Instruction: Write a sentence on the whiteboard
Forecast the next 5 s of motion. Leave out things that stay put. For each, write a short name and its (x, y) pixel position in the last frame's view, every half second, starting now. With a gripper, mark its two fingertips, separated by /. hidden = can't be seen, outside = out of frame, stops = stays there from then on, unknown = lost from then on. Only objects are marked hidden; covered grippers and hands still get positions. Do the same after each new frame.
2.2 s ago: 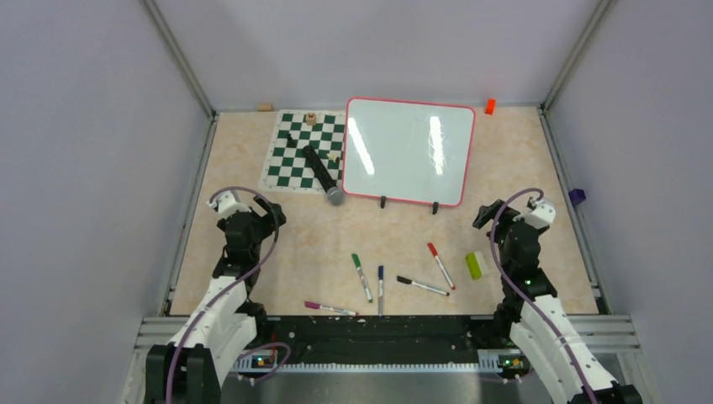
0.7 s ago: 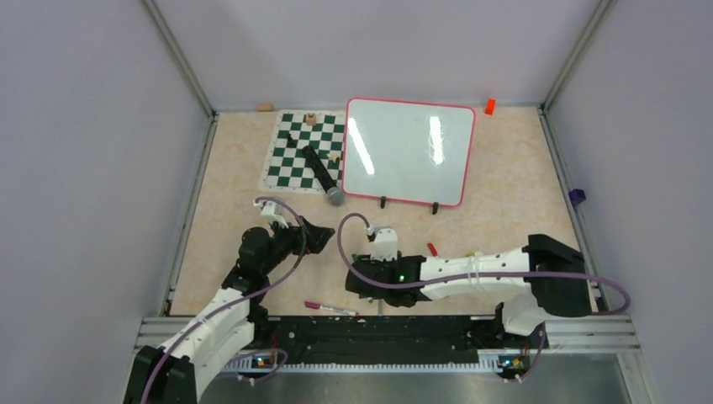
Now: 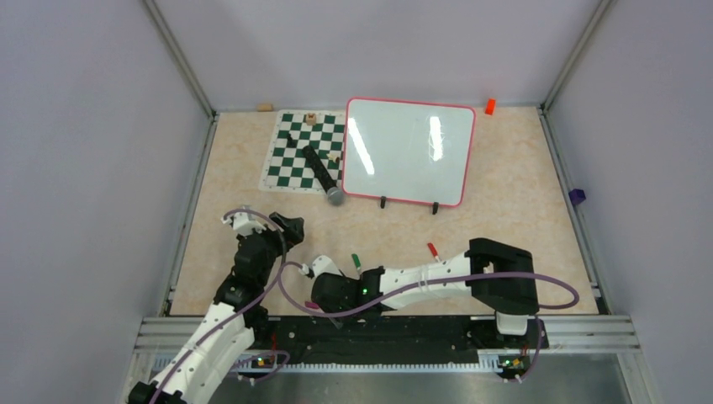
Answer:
purple-capped marker: (331, 308) hidden (334, 263) stops
green marker with white barrel: (362, 278) (362, 278) (362, 278) (362, 278) (362, 278) (356, 269) hidden hidden (345, 250) (341, 240) (340, 236)
green marker cap: (356, 260) (356, 260) hidden hidden hidden (340, 243) hidden hidden hidden (325, 227) (323, 222)
robot's left gripper: (278, 232)/(300, 219) (278, 232)/(300, 220) (277, 231)/(299, 219) (295, 229)/(318, 224) (309, 228)/(328, 228) (323, 237)/(334, 230) (338, 242)/(343, 233) (338, 238)/(340, 236) (335, 238)/(336, 237) (325, 217)/(324, 214) (323, 213)/(322, 210)
robot's right gripper: (333, 316)/(343, 304) (340, 303)/(341, 303) (326, 272)/(347, 261) (355, 279)/(371, 272) (363, 286)/(366, 285) (360, 273)/(361, 272) (349, 266)/(350, 266) (348, 267)/(348, 266) (336, 270)/(357, 259) (335, 245)/(351, 239) (327, 231)/(334, 229)

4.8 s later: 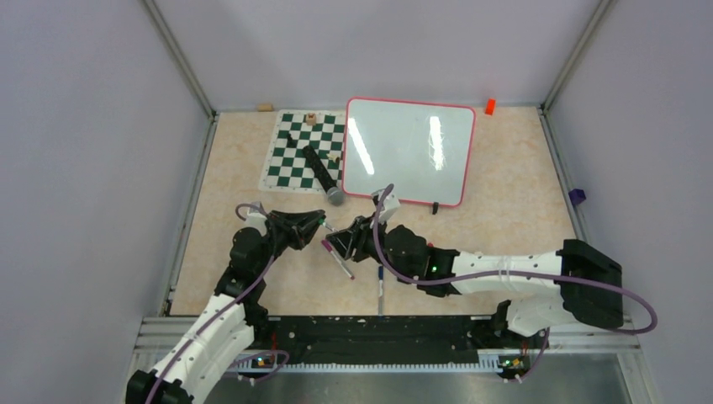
green marker with white barrel: (340, 237) (340, 235) (347, 238) (386, 250) (408, 259) hidden hidden hidden (441, 243) (446, 221) (447, 217)
green marker cap: (323, 222) (322, 222) (317, 224) (302, 228) (317, 231) hidden (341, 258) (357, 260) (375, 258) stops
robot's left gripper: (324, 214)/(323, 211) (323, 213)/(322, 210) (320, 217)/(319, 214) (296, 225)/(296, 222) (327, 232)/(330, 231) (335, 244)/(338, 243) (345, 257)/(348, 257) (349, 256)/(359, 255) (338, 252)/(360, 250) (316, 235)/(344, 235) (320, 228)/(347, 233)
robot's right gripper: (327, 234)/(337, 231) (328, 227)/(334, 226) (332, 229)/(333, 228) (387, 245)/(388, 245) (402, 253)/(405, 252) (416, 253)/(418, 252) (427, 251)/(430, 251) (434, 245)/(436, 245) (436, 241)/(439, 241) (442, 210)/(444, 210) (446, 211)/(449, 211)

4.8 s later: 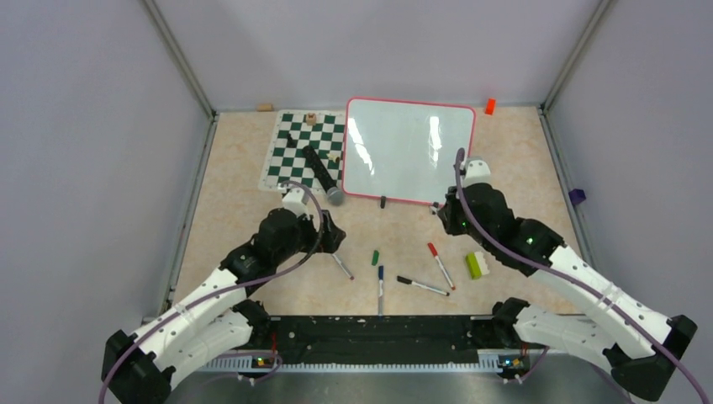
green marker with white barrel: (447, 217) hidden hidden (437, 210) (440, 201) (435, 200) (444, 208) (454, 213) (463, 218) (462, 215) (462, 212)
robot's left gripper: (315, 231)/(343, 233) (330, 228)/(355, 234) (334, 229)/(357, 237) (337, 234)/(360, 238) (335, 226)/(358, 230) (332, 222)/(355, 224) (323, 197)/(343, 195) (335, 183)/(353, 185) (337, 170)/(353, 175) (334, 156)/(347, 159) (334, 142)/(348, 144)
robot's right gripper: (442, 211)/(444, 211) (447, 213)/(449, 214) (423, 216)/(425, 217) (432, 203)/(434, 204) (438, 194)/(441, 195) (431, 196)/(434, 197) (442, 200)/(444, 201) (450, 204)/(452, 205) (460, 209)/(462, 209) stops

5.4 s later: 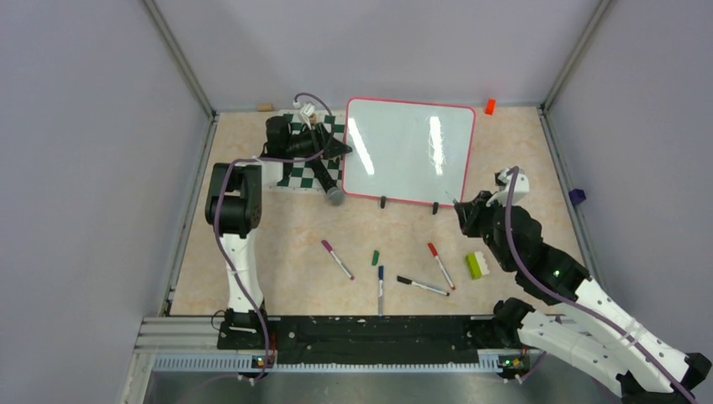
red-framed whiteboard: (408, 151) (408, 151) (407, 152) (407, 154) (401, 161) (398, 169) (399, 173) (407, 172) (411, 174) (413, 182) (414, 188)
robot's left gripper: (342, 147)/(350, 148) (347, 151)/(351, 151) (352, 157)/(353, 157) (355, 166)/(355, 166) (351, 188)/(351, 188) (347, 202)/(347, 202) (347, 202)/(347, 202) (358, 197)/(358, 197) (358, 198)/(359, 198) (357, 203)/(357, 203) (357, 209)/(357, 210)
robot's right gripper: (458, 203)/(461, 203) (459, 204)/(462, 204) (459, 207)/(461, 208) (456, 207)/(458, 207) (456, 207)/(458, 207) (478, 184)/(481, 185) (492, 158)/(494, 159) (471, 154)/(472, 155) (454, 155)/(456, 156) (462, 171)/(464, 172) (469, 178)/(470, 179)

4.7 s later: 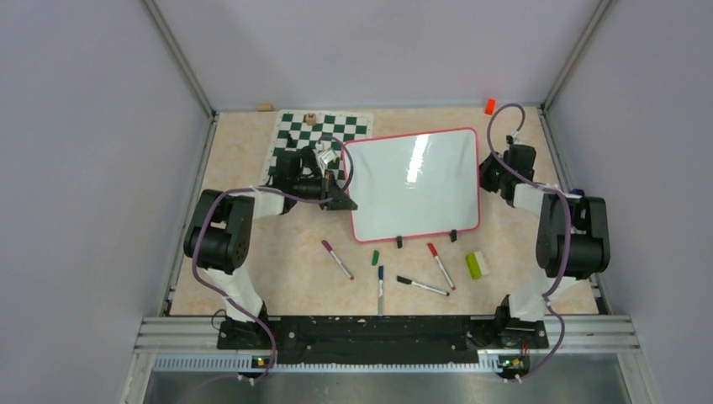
green marker with white barrel: hidden hidden hidden (535, 184) (538, 191) (535, 187) (527, 178) (516, 174) (500, 175) (449, 179) (453, 181)
robot's left gripper: (357, 206)/(357, 206) (356, 210)/(359, 212) (341, 201)/(353, 209) (320, 192)/(340, 200) (287, 191)/(313, 189) (281, 202)/(304, 193) (314, 200)/(333, 201) (341, 194)/(355, 202) (347, 196)/(360, 205) (349, 196)/(361, 208) (356, 197)/(365, 208)
robot's right gripper: (465, 176)/(467, 177) (472, 168)/(474, 169) (507, 167)/(509, 168) (529, 171)/(530, 172) (537, 185)/(539, 186) (533, 180)/(535, 181) (524, 173)/(526, 174) (515, 172)/(517, 173) (495, 167)/(497, 168) (437, 173)/(440, 173) (443, 177)/(446, 177)

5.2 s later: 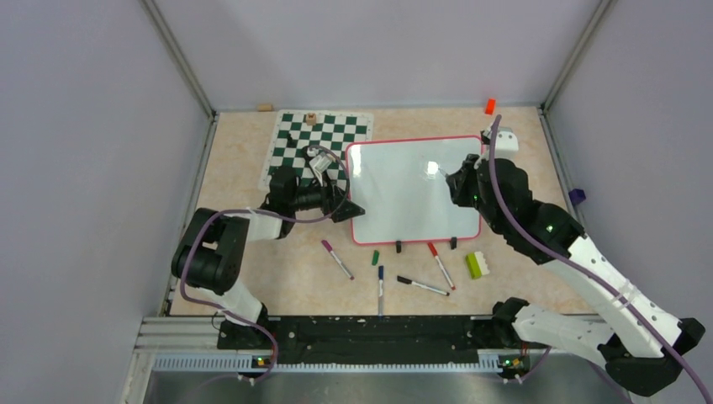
green marker with white barrel: (455, 182) (450, 186) (436, 186) (427, 184) hidden hidden hidden hidden hidden hidden hidden
robot's right gripper: (450, 177)/(453, 177) (445, 181)/(448, 181) (431, 181)/(433, 181) (405, 185)/(407, 185) (385, 178)/(388, 177) (369, 172)/(371, 171) (368, 175)/(370, 174) (370, 166)/(373, 164) stops

